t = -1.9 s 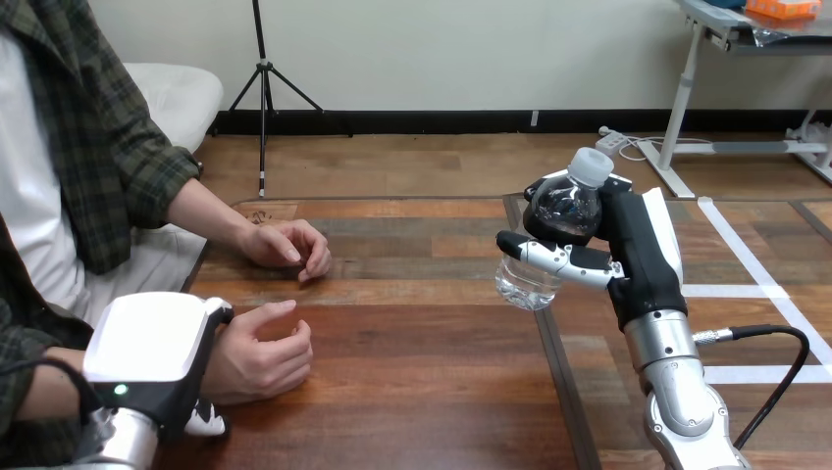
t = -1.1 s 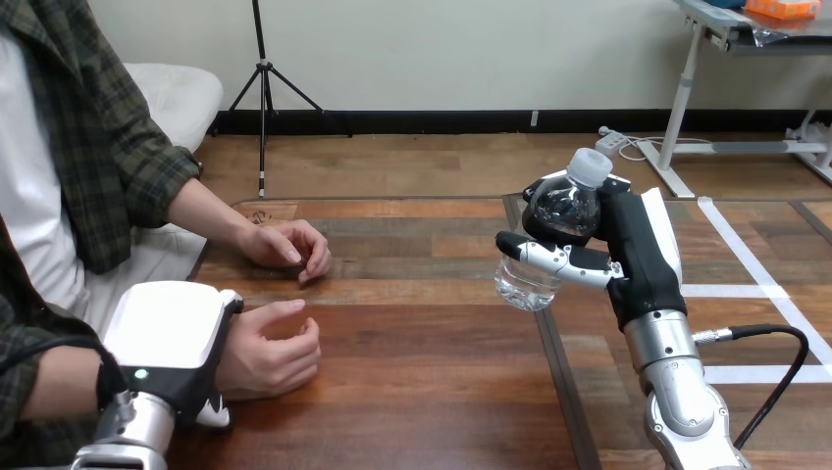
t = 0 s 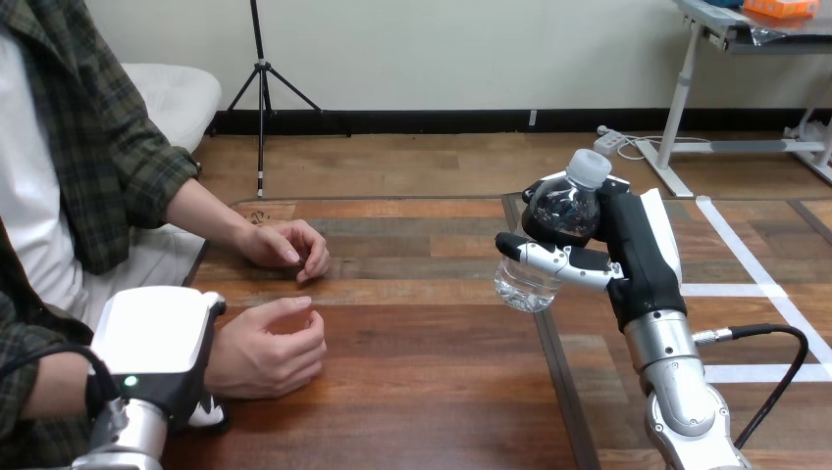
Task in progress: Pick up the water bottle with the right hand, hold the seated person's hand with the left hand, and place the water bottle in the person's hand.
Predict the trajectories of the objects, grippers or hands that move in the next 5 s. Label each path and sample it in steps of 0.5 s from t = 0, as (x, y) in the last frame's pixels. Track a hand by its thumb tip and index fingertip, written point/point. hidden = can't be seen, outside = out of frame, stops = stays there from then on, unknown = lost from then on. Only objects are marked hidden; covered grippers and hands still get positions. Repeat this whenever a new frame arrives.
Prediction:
left robot hand: (218, 415)/(218, 309) (217, 415)/(215, 319) (215, 415)/(211, 329) (213, 414)/(208, 336) (211, 404)/(206, 326) (203, 398)/(200, 319) (199, 393)/(196, 317) (200, 389)/(198, 314) (202, 386)/(198, 312) (205, 383)/(199, 312) (209, 380)/(202, 310)
human hand (nearer the camera) on the left: (311, 300)/(317, 313) (310, 302)/(316, 314) (310, 304)/(315, 316) (309, 303)/(314, 314) (308, 291)/(314, 299) (314, 283)/(321, 292) (313, 282)/(320, 290) (313, 277)/(318, 284) stops

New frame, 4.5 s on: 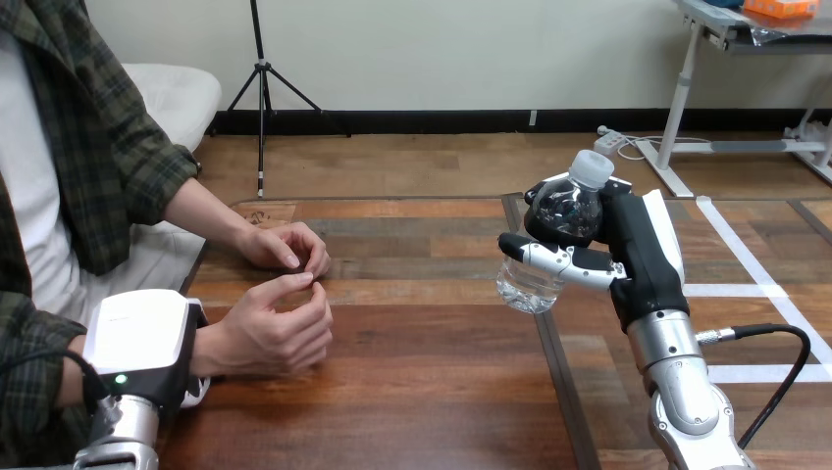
clear water bottle with black band: (555, 232) (555, 232) (556, 232) (557, 232) (557, 231) (554, 232) (535, 234) (516, 235) (495, 235) (476, 233) (464, 225)
left robot hand: (205, 383)/(199, 312) (209, 380)/(202, 310) (217, 377)/(207, 310) (223, 377)/(213, 310) (230, 377)/(219, 310) (239, 378)/(226, 312) (270, 382)/(252, 310) (302, 386)/(278, 308) (323, 382)/(298, 301) (342, 380)/(317, 296) (351, 382)/(326, 299)
right robot hand: (501, 240)/(526, 196) (501, 240)/(526, 196) (501, 240)/(527, 196) (502, 240)/(528, 196) (502, 239)/(528, 196) (501, 240)/(526, 196) (482, 244)/(507, 198) (463, 248)/(487, 200) (443, 252)/(465, 201) (424, 253)/(445, 201) (410, 247)/(432, 192)
human hand (nearer the camera) on the left: (312, 277)/(317, 283) (311, 275)/(317, 282) (314, 275)/(321, 281) (316, 276)/(325, 282) (318, 275)/(327, 282) (320, 275)/(329, 282) (338, 275)/(349, 282) (356, 275)/(369, 282) (376, 264)/(393, 273) (394, 256)/(415, 268) (403, 262)/(431, 278)

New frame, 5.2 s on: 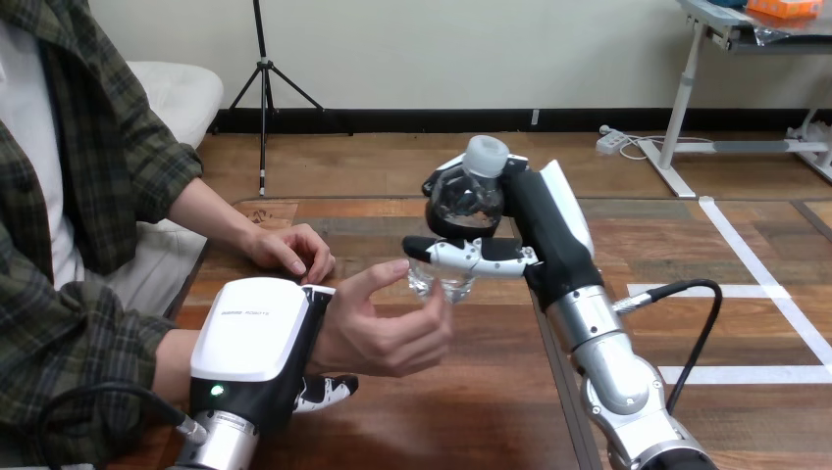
clear water bottle with black band: (459, 222) (455, 223) (451, 225) (449, 225) (446, 225) (443, 221) (446, 228) (448, 237) (449, 246) (450, 254) (450, 256)
left robot hand: (355, 383)/(330, 300) (360, 381)/(335, 297) (365, 379)/(341, 295) (366, 379)/(341, 295) (366, 379)/(342, 295) (368, 380)/(344, 295) (370, 382)/(347, 297) (372, 386)/(349, 300) (373, 389)/(350, 302) stops
right robot hand: (404, 244)/(426, 188) (400, 247)/(421, 190) (397, 249)/(416, 192) (395, 250)/(413, 193) (393, 252)/(410, 195) (389, 253)/(405, 195) (390, 264)/(405, 202) (391, 274)/(406, 211) (393, 284)/(406, 219) (394, 293)/(407, 227) (393, 295)/(404, 230)
human hand (nearer the camera) on the left: (407, 265)/(437, 282) (399, 250)/(456, 282) (391, 235)/(476, 282) (390, 227)/(474, 283) (389, 220)/(472, 285) (392, 218)/(471, 285) (399, 224)/(469, 294) (401, 235)/(468, 303) (402, 246)/(468, 312) (403, 257)/(468, 321) (403, 260)/(468, 322)

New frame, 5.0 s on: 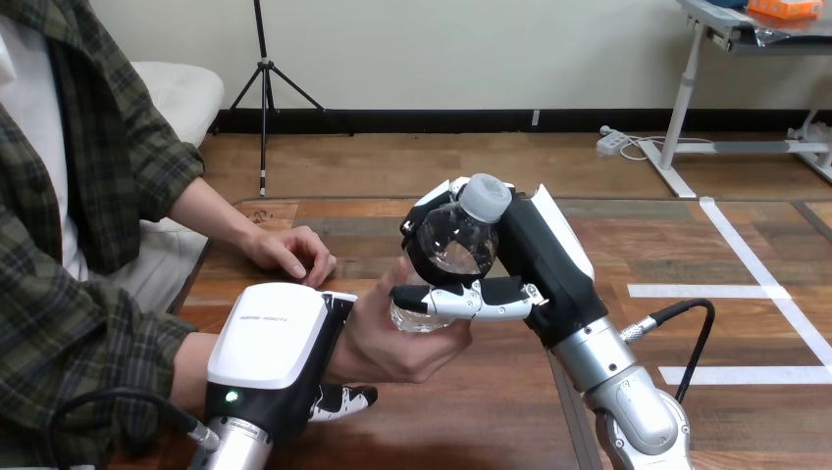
clear water bottle with black band: (450, 256) (444, 258) (438, 261) (438, 264) (442, 267) (444, 274) (445, 291) (441, 306) (421, 298) (383, 277) (320, 260)
left robot hand: (376, 393)/(352, 306) (364, 405)/(348, 307) (353, 416)/(344, 309) (358, 418)/(349, 290) (373, 414)/(360, 257) (385, 417)/(367, 255) (404, 422)/(381, 254) (430, 429)/(398, 253) (461, 423)/(408, 243) (415, 335)/(381, 206) (391, 286)/(397, 192)
right robot hand: (393, 295)/(404, 230) (396, 299)/(410, 196) (399, 302)/(416, 162) (401, 304)/(422, 143) (402, 304)/(428, 134) (402, 304)/(428, 134) (404, 302)/(431, 134) (409, 298)/(438, 135) (434, 279)/(462, 132) (491, 235)/(512, 123) (559, 203)/(534, 123)
human hand (nearer the camera) on the left: (403, 260)/(468, 322) (400, 261)/(463, 325) (397, 262)/(457, 327) (398, 264)/(456, 329) (402, 266)/(459, 330) (405, 272)/(462, 331) (400, 290)/(460, 347) (394, 307)/(453, 360) (380, 300)/(429, 345) (343, 277)/(390, 322) (283, 256)/(325, 309)
human hand (farther from the camera) on the right: (303, 274)/(311, 283) (301, 274)/(308, 285) (300, 274)/(305, 287) (298, 273)/(306, 286) (296, 273)/(308, 283) (296, 273)/(308, 282) (297, 273)/(307, 282) (298, 274)/(306, 284) (297, 273)/(304, 286) (296, 270)/(303, 286) (286, 264)/(302, 266)

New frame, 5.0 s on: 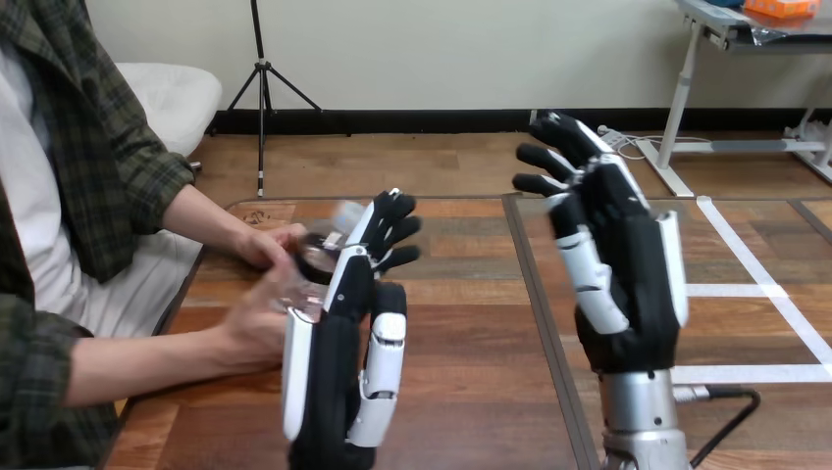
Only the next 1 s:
clear water bottle with black band: (320, 260) (308, 260) (296, 261)
right robot hand: (559, 203)/(534, 123) (575, 212)/(546, 140) (592, 222)/(557, 157)
human hand (nearer the camera) on the left: (283, 256)/(325, 309) (275, 257)/(317, 307) (266, 258)/(310, 305)

